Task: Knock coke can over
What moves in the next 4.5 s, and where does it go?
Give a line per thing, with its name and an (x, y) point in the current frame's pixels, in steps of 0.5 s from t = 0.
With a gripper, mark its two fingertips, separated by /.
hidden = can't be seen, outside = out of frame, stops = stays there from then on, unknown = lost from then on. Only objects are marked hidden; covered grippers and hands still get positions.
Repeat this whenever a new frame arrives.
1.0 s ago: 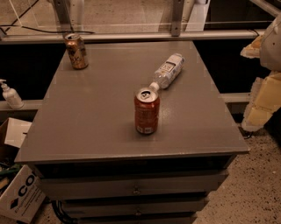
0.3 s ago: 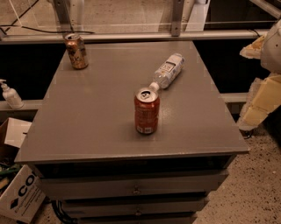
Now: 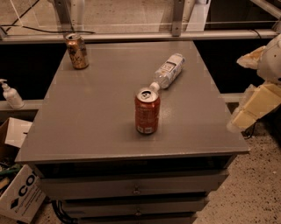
red Coca-Cola can: (147, 111) (147, 111) (147, 111) (147, 111) (147, 111) (133, 110) (118, 110) (86, 115) (82, 122) (81, 122)
robot gripper: (231, 129)/(238, 62) (205, 130)/(218, 73) (182, 131)/(198, 81) (160, 130)/(175, 85) (139, 128)/(153, 85) (111, 122)/(129, 78) (83, 116)/(105, 71) (64, 109)/(88, 64) (67, 111)/(90, 65) (94, 119)/(112, 74)

